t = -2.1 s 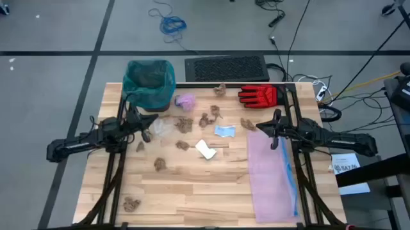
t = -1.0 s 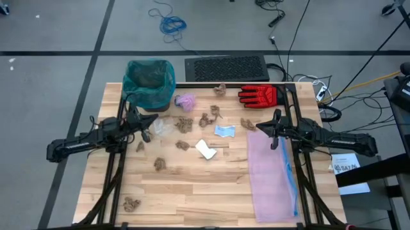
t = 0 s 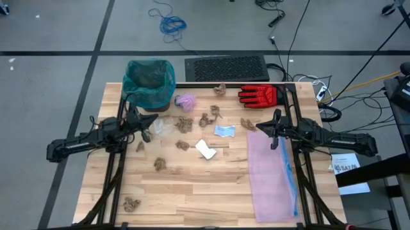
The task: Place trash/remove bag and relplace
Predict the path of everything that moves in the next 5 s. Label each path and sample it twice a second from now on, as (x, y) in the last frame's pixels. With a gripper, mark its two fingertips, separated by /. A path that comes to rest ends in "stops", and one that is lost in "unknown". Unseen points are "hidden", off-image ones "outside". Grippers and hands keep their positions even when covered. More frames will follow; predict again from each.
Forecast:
robot's left gripper: (160, 117)/(160, 117) (160, 117)/(160, 117) (160, 117)/(160, 117) (160, 117)/(160, 117) (160, 117)/(160, 117) (160, 117)/(160, 117) (160, 116)/(160, 116) (157, 122)/(157, 122) (184, 132)/(184, 132) (185, 129)/(185, 129) (185, 124)/(187, 130)

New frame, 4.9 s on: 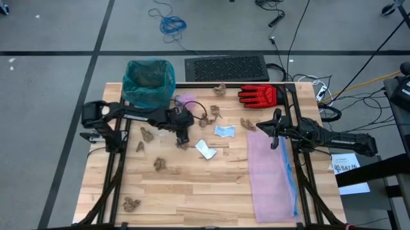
robot's left gripper: (184, 124)/(186, 130) (195, 123)/(195, 123) (166, 85)/(166, 85) (149, 71)/(151, 73) (150, 70)/(155, 76) (167, 108)/(167, 108) (153, 136)/(153, 136) (144, 134)/(146, 136) (145, 135)/(151, 140) (151, 136)/(151, 136) (167, 115)/(167, 115)

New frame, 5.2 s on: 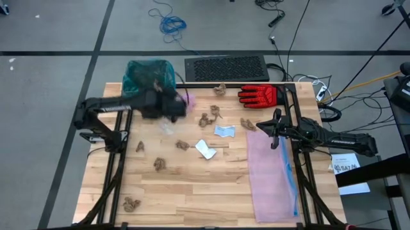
robot's left gripper: (161, 93)/(161, 93) (151, 76)/(152, 76) (149, 71)/(155, 77) (166, 95)/(167, 97) (167, 119)/(167, 119) (168, 126)/(168, 126) (167, 124)/(168, 128) (169, 130)/(170, 136) (170, 134)/(170, 140) (171, 135)/(171, 135) (183, 128)/(183, 128)

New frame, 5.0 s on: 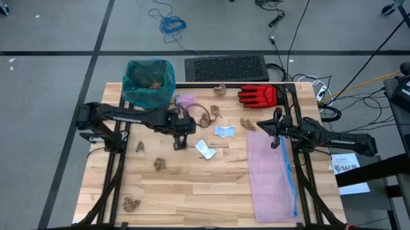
crumpled pink plastic bag: (185, 102) (185, 102) (185, 102) (185, 102) (185, 102) (185, 102) (184, 102) (183, 102) hidden hidden (147, 79)
robot's left gripper: (183, 128)/(183, 128) (163, 80)/(163, 80) (146, 73)/(146, 73) (148, 77)/(151, 80) (161, 70)/(166, 76) (186, 94)/(188, 100) (186, 96)/(188, 102) (188, 106)/(188, 109) (186, 89)/(186, 89) (146, 66)/(146, 66) (153, 82)/(153, 82)

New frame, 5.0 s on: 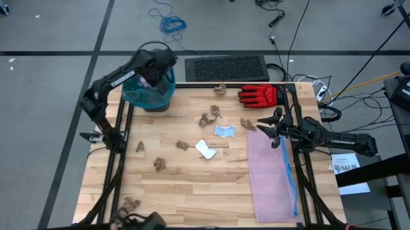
robot's left gripper: (153, 82)/(153, 82) (157, 83)/(159, 85) (146, 68)/(151, 73) (146, 74)/(148, 77) (148, 78)/(148, 78) (147, 85)/(147, 85) (143, 65)/(143, 65) (186, 69)/(186, 69) (207, 96)/(209, 101) (218, 106)/(219, 113) (217, 114)/(218, 120)

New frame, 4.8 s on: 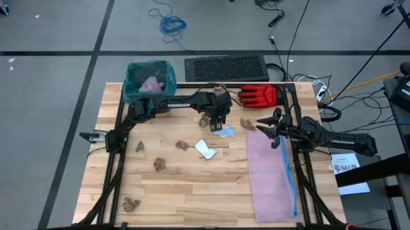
crumpled pink plastic bag: (151, 86) (151, 86) (151, 86) (151, 86) (151, 86) (151, 86) (151, 87) (152, 89) (161, 93) (164, 93) (165, 93)
twisted brown paper: (206, 120) (209, 118) (194, 107) (173, 94) (157, 84) hidden hidden hidden hidden (172, 95) (174, 95)
trash bin with teal liner: (150, 87) (150, 87) (150, 87) (150, 87) (150, 87) (150, 87) (150, 87) (151, 89) (162, 93) stops
robot's left gripper: (217, 113)/(218, 120) (220, 114)/(220, 114) (199, 81)/(199, 81) (160, 58)/(160, 58) (152, 74)/(152, 75) (151, 76)/(154, 80) (156, 83)/(156, 83) (171, 90)/(171, 90) (179, 96)/(179, 96) (173, 78)/(173, 78) (163, 73)/(163, 73)
robot's right gripper: (256, 126)/(257, 121) (256, 126)/(257, 121) (256, 126)/(257, 121) (256, 126)/(257, 121) (256, 126)/(257, 121) (255, 126)/(255, 121) (238, 118)/(239, 112) (231, 115)/(231, 110) (232, 121)/(232, 116) (224, 115)/(224, 110) (214, 112)/(216, 105)

